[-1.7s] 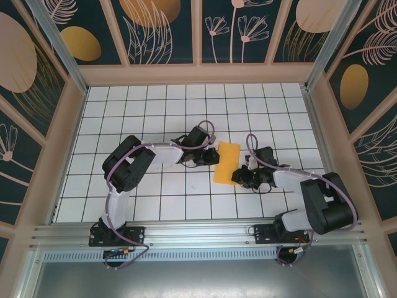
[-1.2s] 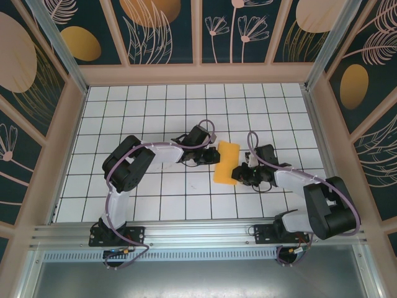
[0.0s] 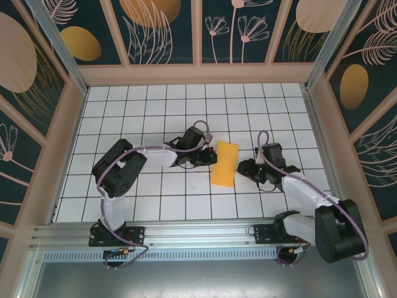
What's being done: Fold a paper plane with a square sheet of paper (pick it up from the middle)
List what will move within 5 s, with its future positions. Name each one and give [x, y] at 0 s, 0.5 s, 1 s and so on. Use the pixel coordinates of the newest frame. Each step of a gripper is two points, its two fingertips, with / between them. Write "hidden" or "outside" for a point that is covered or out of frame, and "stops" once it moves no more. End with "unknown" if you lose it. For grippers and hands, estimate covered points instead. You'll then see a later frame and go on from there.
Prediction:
orange folded paper: [225, 164] [215, 163] [213, 163] [213, 163] [213, 162] [212, 162] [211, 162] [207, 162] [206, 165] stops
robot's left gripper: [217, 160]/[217, 160] [205, 161]/[206, 161] [205, 160]/[205, 160] [205, 160]/[205, 160] [205, 160]/[205, 160] [205, 159]/[205, 159] [192, 152]/[202, 148] [176, 152]/[184, 149] [182, 163]/[183, 163] [189, 177]/[189, 177] [189, 178]/[189, 178]
robot's right gripper: [238, 169]/[243, 172] [233, 168]/[238, 171] [211, 175]/[221, 173] [197, 182]/[207, 175] [202, 179]/[208, 175] [206, 177]/[207, 177] [207, 172]/[208, 172] [198, 168]/[198, 168] [193, 173]/[193, 173] stops

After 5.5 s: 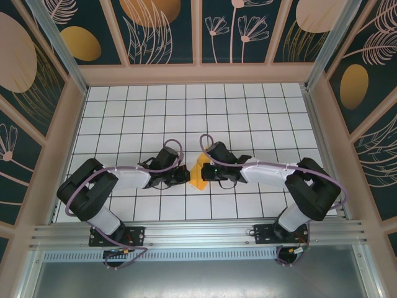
robot's left gripper: [189, 178]/[189, 178] [189, 178]/[190, 177] [189, 177]/[190, 177] [190, 177]/[190, 177] [190, 177]/[190, 177] [190, 177]/[190, 177] [190, 177]/[190, 177] [190, 177]/[190, 177] [187, 177]/[190, 176] [194, 164]/[196, 164] [203, 163]/[204, 162]

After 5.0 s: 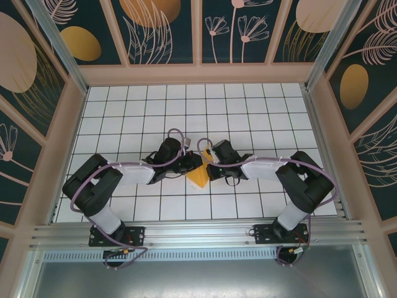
robot's left gripper: [203, 163]/[204, 162] [202, 169]/[203, 168] [201, 170]/[202, 169] [201, 169]/[202, 168] [202, 178]/[203, 177] [202, 178]/[204, 177] [202, 182]/[204, 181] [202, 184]/[204, 184] [202, 186]/[205, 186] [202, 192]/[205, 192] [194, 167]/[196, 167]

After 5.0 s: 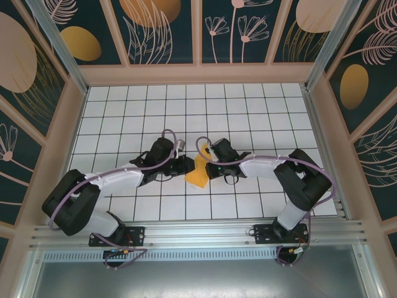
robot's right gripper: [209, 170]/[209, 170] [209, 170]/[209, 170] [208, 170]/[210, 170] [206, 164]/[211, 163] [197, 178]/[198, 178] [200, 181]/[201, 181] [201, 182]/[202, 182] [203, 187]/[204, 187] [205, 186]/[206, 186] [201, 182]/[202, 182] [201, 182]/[201, 182]

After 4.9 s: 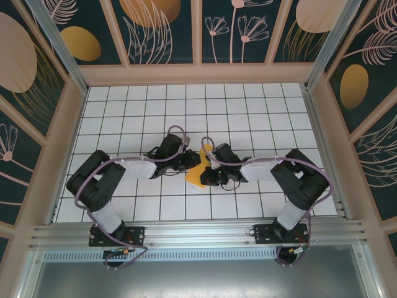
robot's left gripper: [199, 161]/[201, 161] [199, 168]/[201, 167] [199, 165]/[201, 164] [197, 161]/[199, 160] [194, 155]/[196, 154] [194, 156]/[195, 155] [200, 165]/[202, 164] [200, 164]/[201, 164] [200, 164]/[200, 164] [199, 164]/[200, 164] [192, 158]/[195, 157]
robot's right gripper: [201, 182]/[201, 182] [201, 182]/[201, 182] [201, 182]/[202, 182] [202, 182]/[202, 182] [203, 183]/[203, 183] [203, 183]/[203, 183] [199, 177]/[200, 177] [199, 176]/[200, 176] [203, 183]/[204, 183] [206, 189]/[208, 189] [208, 168]/[216, 170]

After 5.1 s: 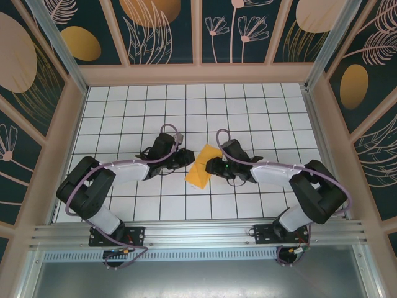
orange folded paper: [204, 166] [205, 166] [205, 166] [205, 166] [205, 166] [204, 166] [211, 163] [219, 159] [219, 160] [212, 163] [205, 166]
robot's left gripper: [192, 158]/[195, 157] [197, 164]/[198, 164] [200, 167]/[201, 167] [199, 168]/[201, 168] [199, 169]/[201, 168] [199, 168]/[200, 168] [196, 162]/[198, 161] [167, 147]/[170, 145] [140, 150]/[142, 148] [155, 156]/[157, 155] [182, 162]/[186, 160]
robot's right gripper: [208, 168]/[216, 171] [210, 166]/[221, 170] [207, 169]/[218, 174] [208, 171]/[215, 174] [207, 170]/[212, 173] [205, 169]/[209, 171] [207, 168]/[208, 168] [234, 148]/[235, 148] [201, 174]/[205, 172] [200, 164]/[204, 164] [204, 174]/[205, 174]

